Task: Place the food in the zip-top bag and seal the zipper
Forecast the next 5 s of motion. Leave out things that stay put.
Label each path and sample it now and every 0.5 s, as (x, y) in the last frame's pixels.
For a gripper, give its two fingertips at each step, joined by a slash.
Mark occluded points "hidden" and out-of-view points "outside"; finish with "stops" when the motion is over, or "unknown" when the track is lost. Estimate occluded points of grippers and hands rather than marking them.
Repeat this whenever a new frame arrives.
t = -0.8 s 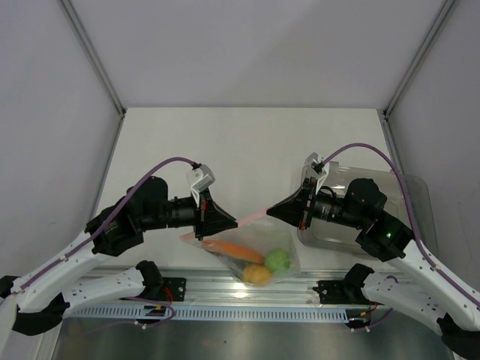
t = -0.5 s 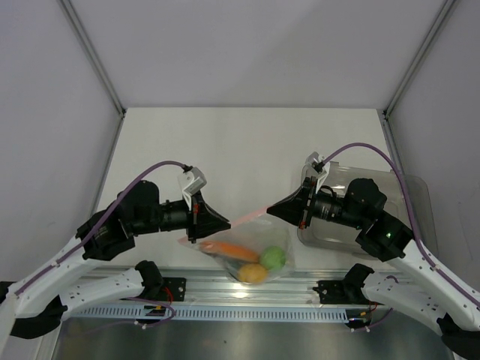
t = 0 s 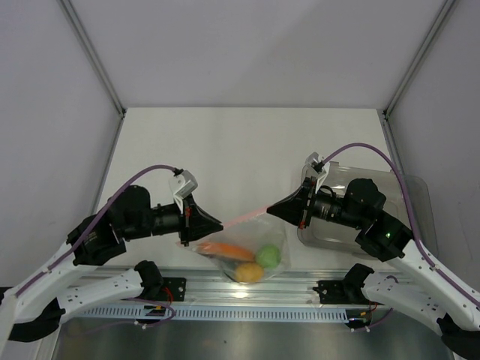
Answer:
clear zip-top bag with pink zipper: (242, 246) (239, 245) (235, 242) (232, 239) (235, 229) (238, 219) (240, 200) (243, 186) stops
orange and maroon food slice: (226, 251) (221, 250) (217, 245) (214, 244) (220, 232) (227, 219) (231, 201) (229, 187) stops
yellow round fruit: (249, 272) (244, 271) (237, 267) (235, 268) (232, 260) (229, 251) (234, 233) (243, 211) stops
light green round vegetable: (269, 256) (263, 254) (257, 251) (255, 251) (254, 248) (252, 246) (257, 229) (263, 209) stops
dark green vegetable: (230, 268) (226, 267) (219, 265) (216, 265) (217, 256) (217, 248) (223, 233) (230, 217) stops
robot's left gripper: (222, 225)/(222, 225) (210, 227)/(210, 227) (192, 224)/(192, 224) (179, 224)/(179, 224) (170, 220)/(179, 226) (145, 210)/(167, 219) (143, 208)/(165, 217) (149, 205)/(171, 214) (173, 210)/(194, 221) (190, 212)/(210, 223) (213, 183)/(233, 185)
robot's right gripper: (268, 208)/(268, 208) (268, 207)/(268, 207) (267, 205)/(267, 205) (266, 202)/(266, 202) (265, 199)/(265, 199) (258, 182)/(258, 182) (250, 153)/(250, 153) (253, 144)/(253, 144) (256, 150)/(261, 152) (255, 150)/(277, 151) (301, 181)/(326, 182)

